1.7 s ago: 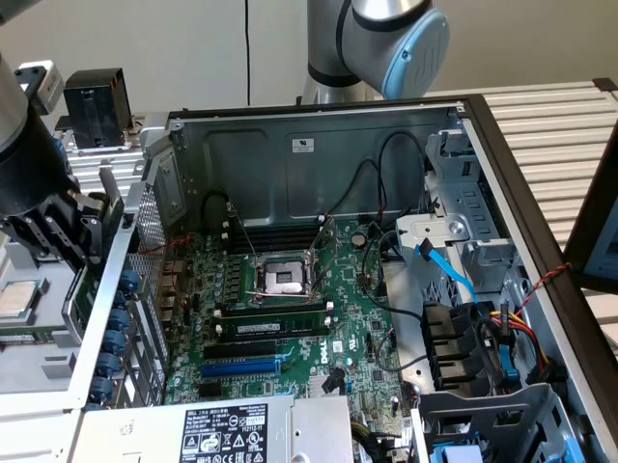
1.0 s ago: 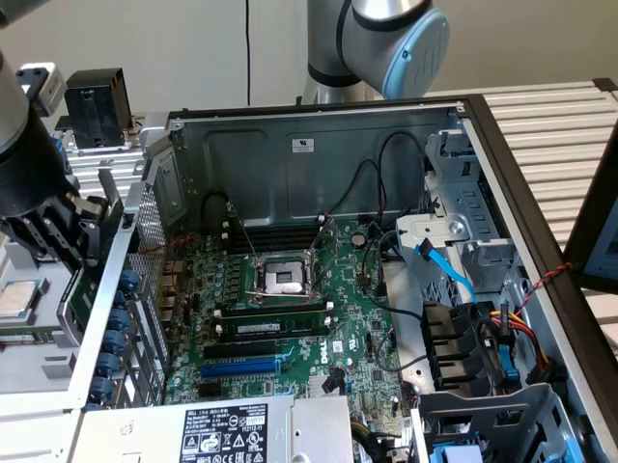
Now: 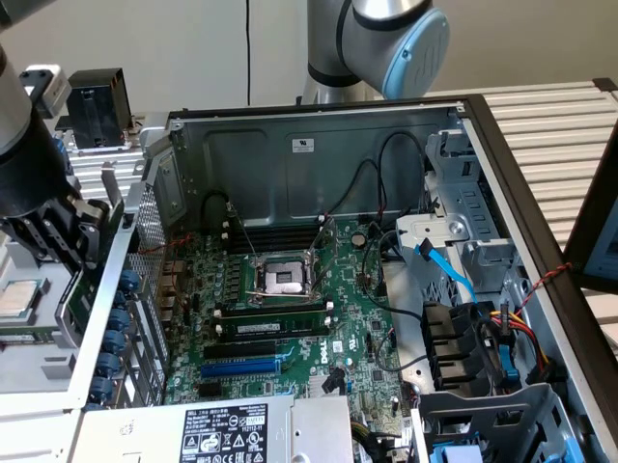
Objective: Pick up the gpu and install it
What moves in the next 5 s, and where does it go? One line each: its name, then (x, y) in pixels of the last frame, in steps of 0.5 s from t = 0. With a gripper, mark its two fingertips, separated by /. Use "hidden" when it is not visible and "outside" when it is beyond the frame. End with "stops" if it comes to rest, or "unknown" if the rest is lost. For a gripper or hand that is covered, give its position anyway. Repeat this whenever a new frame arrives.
green graphics card with black fan: (93, 276) (92, 274) (90, 268) (85, 254) (80, 239) (73, 221) (66, 204) (58, 184) (51, 163) (44, 143) (47, 129)
black two-finger gripper: (82, 281)/(95, 283) (81, 278)/(93, 280) (78, 272)/(91, 274) (72, 258)/(85, 260) (65, 243)/(79, 244) (57, 225)/(71, 227) (48, 206)/(64, 208) (39, 186)/(55, 188) (31, 165)/(48, 167) (23, 143)/(41, 145) (27, 129)/(45, 131)

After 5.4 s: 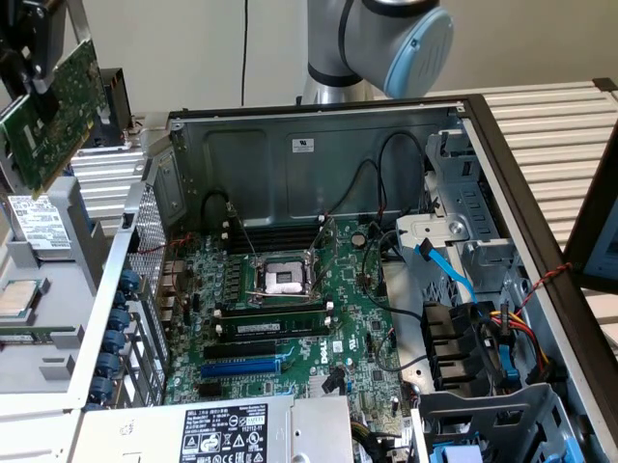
green graphics card with black fan: (48, 119) (55, 110) (57, 109) (67, 108) (82, 106) (104, 104) (127, 102) (149, 99) (170, 97) (188, 97) (205, 96)
black two-finger gripper: (31, 118)/(48, 120) (38, 109)/(56, 110) (40, 108)/(59, 109) (51, 107)/(70, 108) (67, 105)/(86, 106) (90, 102)/(109, 103) (113, 99)/(132, 99) (136, 95)/(155, 95) (158, 92)/(177, 92) (175, 91)/(195, 90) (193, 89)/(213, 88)

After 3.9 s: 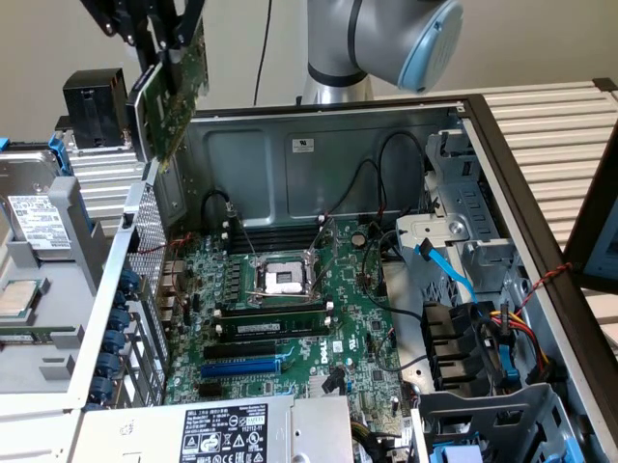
green graphics card with black fan: (167, 97) (184, 97) (201, 96) (218, 96) (236, 95) (252, 98) (258, 98) stops
black two-finger gripper: (154, 93)/(174, 93) (172, 91)/(192, 91) (189, 89)/(210, 89) (207, 88)/(227, 87) (224, 86)/(245, 85) (241, 88)/(262, 87) (248, 89)/(270, 88) stops

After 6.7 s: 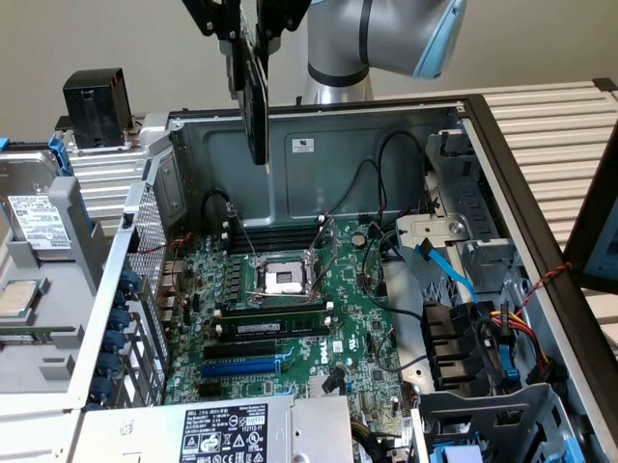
green graphics card with black fan: (253, 99) (250, 100) (248, 100) (246, 101) (243, 101) (240, 102) (238, 104) (236, 105) (234, 107) (232, 109) (230, 111)
black two-finger gripper: (240, 92)/(263, 88) (238, 94)/(260, 88) (236, 96)/(258, 90) (232, 100)/(255, 92) (229, 103)/(252, 93) (228, 105)/(249, 95) (228, 108)/(248, 96) (229, 110)/(246, 98) (229, 113)/(245, 100) (230, 116)/(244, 102) (231, 118)/(243, 104)

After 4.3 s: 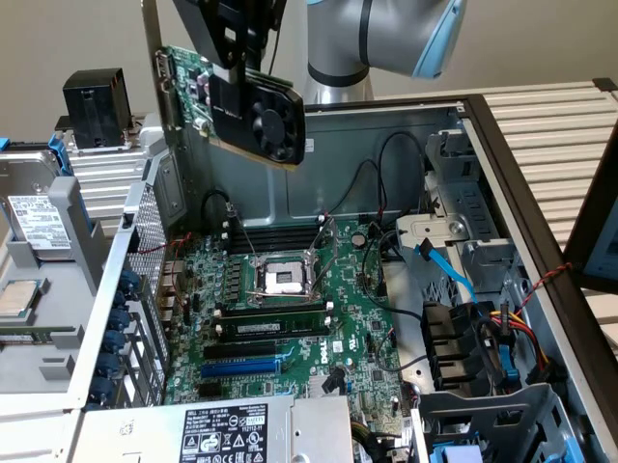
green graphics card with black fan: (233, 108) (231, 110) (229, 112) (229, 115) (228, 120) (227, 123) (227, 126) (227, 127) (227, 128) (227, 130) (227, 136)
black two-finger gripper: (230, 115)/(244, 101) (230, 117)/(243, 103) (231, 120)/(242, 105) (233, 123)/(241, 108) (236, 126)/(242, 112) (238, 129)/(242, 114) (240, 130)/(242, 115) (240, 131)/(242, 116) (240, 132)/(242, 116) (241, 134)/(242, 118) (242, 140)/(243, 124)

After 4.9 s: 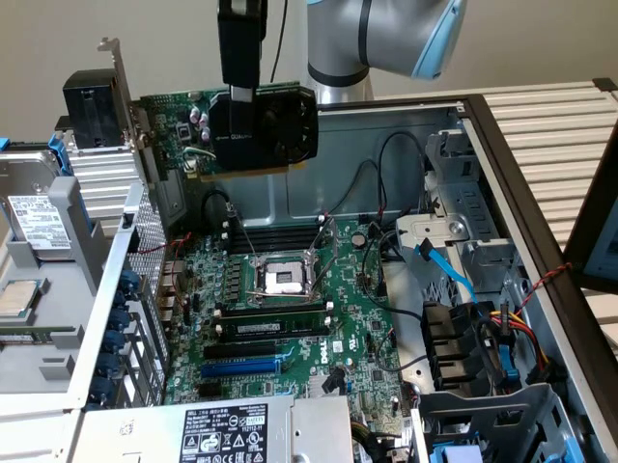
green graphics card with black fan: (227, 133) (228, 146) (228, 156) (229, 166) (229, 179) (230, 192) (230, 205) (232, 217) (234, 230) (235, 243) (237, 256)
black two-finger gripper: (241, 137)/(242, 122) (243, 150)/(243, 135) (244, 161)/(244, 146) (244, 172)/(244, 156) (244, 185)/(244, 170) (243, 199)/(243, 184) (243, 213)/(243, 197) (244, 226)/(244, 211) (245, 238)/(245, 225) (247, 251)/(247, 238) (248, 265)/(248, 252)

